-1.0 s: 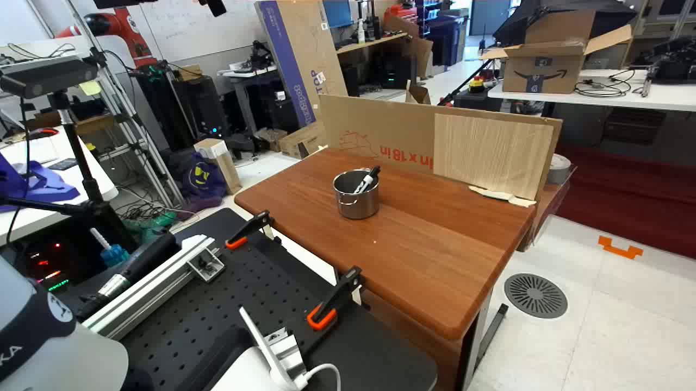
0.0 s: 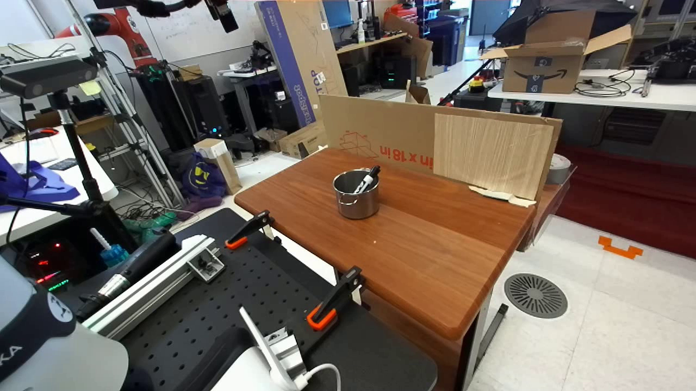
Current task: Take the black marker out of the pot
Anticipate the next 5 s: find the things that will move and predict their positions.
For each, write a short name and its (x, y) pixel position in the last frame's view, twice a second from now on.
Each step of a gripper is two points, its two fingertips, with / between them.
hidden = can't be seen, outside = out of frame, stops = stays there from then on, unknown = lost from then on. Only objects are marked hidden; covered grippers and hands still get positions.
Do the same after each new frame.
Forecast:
black and white marker: (363, 185) (363, 185) (363, 185) (363, 185) (363, 185) (363, 185) (363, 184) (362, 183) (370, 162) (391, 147) (410, 161)
gripper: (233, 29)/(221, 19) (271, 63)/(259, 50) (325, 96)/(310, 80) (361, 133)/(343, 117) (378, 160)/(360, 143) (380, 173)/(362, 156) (381, 177)/(372, 169) (382, 174)/(378, 171) (387, 153)/(383, 149) (420, 117)/(415, 113) (438, 159)/(434, 153)

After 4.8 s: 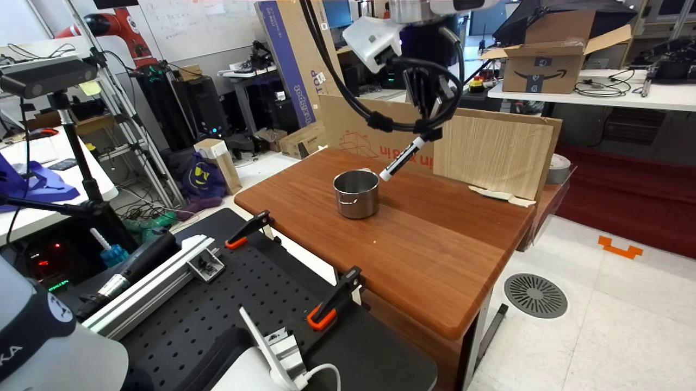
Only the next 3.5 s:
black and white marker: (407, 154) (414, 171) (422, 188) (428, 202) (428, 204) stops
gripper: (436, 138)/(431, 134) (445, 175)/(441, 169) (455, 188)/(452, 181) (456, 208)/(455, 201) (455, 213)/(455, 207) (454, 217)/(453, 197) (453, 221)/(451, 189) (460, 201)/(456, 168)

